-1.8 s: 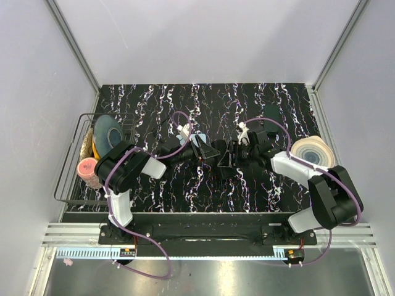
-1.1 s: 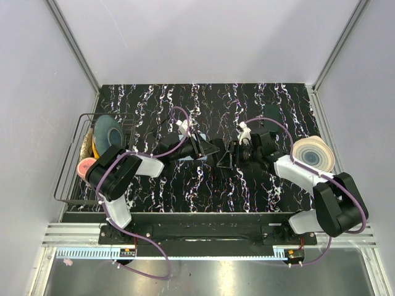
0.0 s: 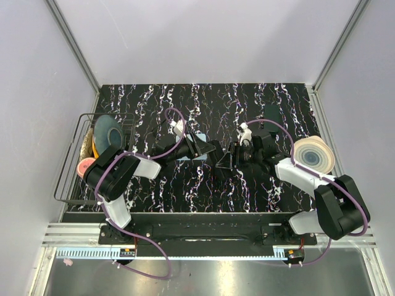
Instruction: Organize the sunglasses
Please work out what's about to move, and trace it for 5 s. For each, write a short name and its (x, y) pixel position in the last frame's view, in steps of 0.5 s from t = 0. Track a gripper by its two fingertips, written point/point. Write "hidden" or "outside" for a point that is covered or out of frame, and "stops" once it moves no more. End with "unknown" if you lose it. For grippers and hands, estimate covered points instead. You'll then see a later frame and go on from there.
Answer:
black folding glasses case: (221, 160) (221, 160) (222, 164) (226, 170) (227, 169) (228, 169) (230, 168) (231, 168) (233, 169) (234, 169) (237, 169)
left gripper: (215, 147)/(212, 152) (215, 149)/(211, 153) (216, 153)/(211, 157) (218, 160)/(213, 165) (219, 159)/(215, 167) (221, 158)/(218, 168) (223, 157)/(221, 169) (225, 157)/(223, 168) stops
right gripper: (216, 166)/(225, 154) (216, 166)/(225, 154) (218, 168)/(226, 156) (221, 173)/(229, 161) (222, 173)/(231, 161) (224, 173)/(234, 161) (225, 172)/(236, 161) (227, 171)/(238, 160) (233, 171)/(240, 160) (231, 173)/(235, 160) (240, 173)/(244, 161)

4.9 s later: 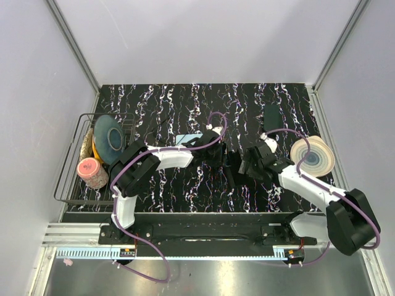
black folding glasses case: (236, 169) (238, 169) (235, 167) (234, 166) (234, 165) (234, 162) (233, 151) (232, 147) (237, 151) stops
left gripper: (226, 157)/(224, 168) (226, 156)/(224, 168) (225, 143)/(221, 155) (226, 157)/(222, 169) (226, 172)/(222, 184) (230, 171)/(225, 183) (217, 158)/(215, 170) (212, 149)/(211, 160) (216, 145)/(213, 154) (198, 142)/(199, 152) (181, 145)/(184, 155)
right gripper: (239, 173)/(243, 161) (247, 172)/(250, 160) (244, 167)/(248, 156) (244, 153)/(249, 148) (244, 139)/(249, 141) (243, 132)/(249, 135) (239, 133)/(246, 136) (240, 135)/(249, 138) (243, 145)/(252, 149) (223, 147)/(230, 151) (207, 153)/(213, 155)

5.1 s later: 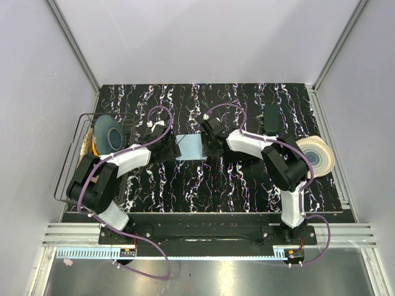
light blue cleaning cloth: (191, 147) (193, 149) (197, 155) (206, 167) stops
left gripper: (178, 146)/(180, 156) (177, 146)/(179, 156) (177, 147)/(178, 157) (179, 146)/(180, 156) (185, 145)/(186, 154) (190, 146)/(188, 154) (195, 148)/(190, 154) (198, 150)/(192, 154) (197, 151)/(193, 155) stops
right gripper: (204, 155)/(210, 157) (206, 157)/(211, 158) (209, 162)/(214, 162) (218, 174)/(223, 172) (215, 161)/(222, 162) (216, 158)/(224, 159) (218, 154)/(225, 156) stops

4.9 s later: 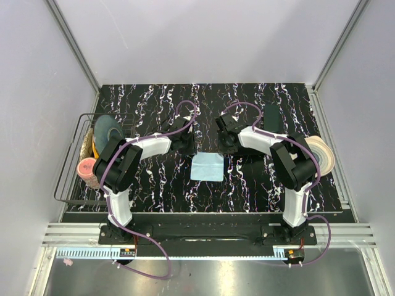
left gripper: (196, 154)/(193, 155) (196, 154)/(193, 155) (195, 154)/(193, 155) (195, 157)/(193, 159) (195, 164)/(193, 166) (195, 164)/(193, 166) (198, 168)/(191, 171) (195, 163)/(188, 168) (197, 166)/(190, 170) (198, 169)/(191, 173) (199, 170)/(194, 174)
right gripper: (221, 153)/(225, 154) (221, 153)/(223, 154) (221, 151)/(223, 152) (222, 157)/(225, 158) (222, 164)/(225, 165) (222, 165)/(225, 166) (222, 169)/(226, 171) (220, 166)/(228, 167) (221, 169)/(227, 170) (221, 172)/(226, 173) (221, 173)/(225, 173)

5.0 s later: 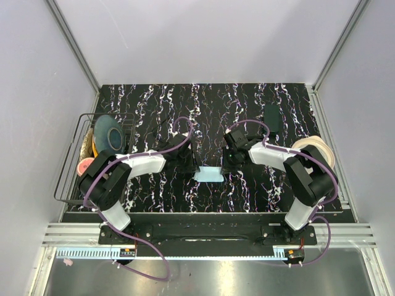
light blue cleaning cloth: (209, 174) (209, 171) (215, 160) (231, 144) (244, 142) stops
left gripper: (199, 170)/(194, 174) (198, 168)/(195, 170) (205, 155)/(202, 157) (221, 138)/(219, 141) (236, 137)/(234, 139) (236, 139)/(234, 142) (237, 140)/(234, 143) (238, 141)/(234, 143) (239, 141)/(231, 144) stops
right gripper: (221, 173)/(225, 173) (221, 170)/(224, 170) (225, 158)/(228, 159) (241, 143)/(244, 145) (251, 141)/(255, 142) stops

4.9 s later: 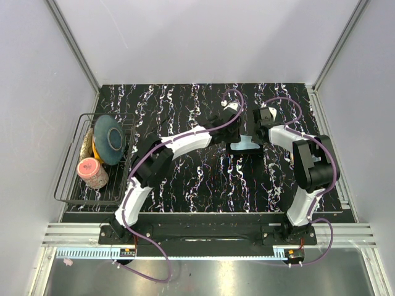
left gripper: (239, 140)/(231, 144) (238, 144)/(230, 148) (237, 146)/(230, 149) (237, 146)/(230, 149) (239, 146)/(231, 149) (241, 142)/(230, 145) (240, 142)/(230, 145) (237, 147)/(230, 149) (237, 147)/(230, 149) (238, 143)/(229, 146) (230, 122)/(222, 128)
right gripper: (252, 142)/(257, 144) (252, 142)/(257, 144) (252, 142)/(257, 144) (252, 139)/(258, 142) (254, 137)/(260, 140) (248, 141)/(256, 144) (246, 144)/(254, 147) (247, 143)/(255, 147) (255, 141)/(261, 145) (257, 137)/(264, 142) (257, 135)/(264, 141)

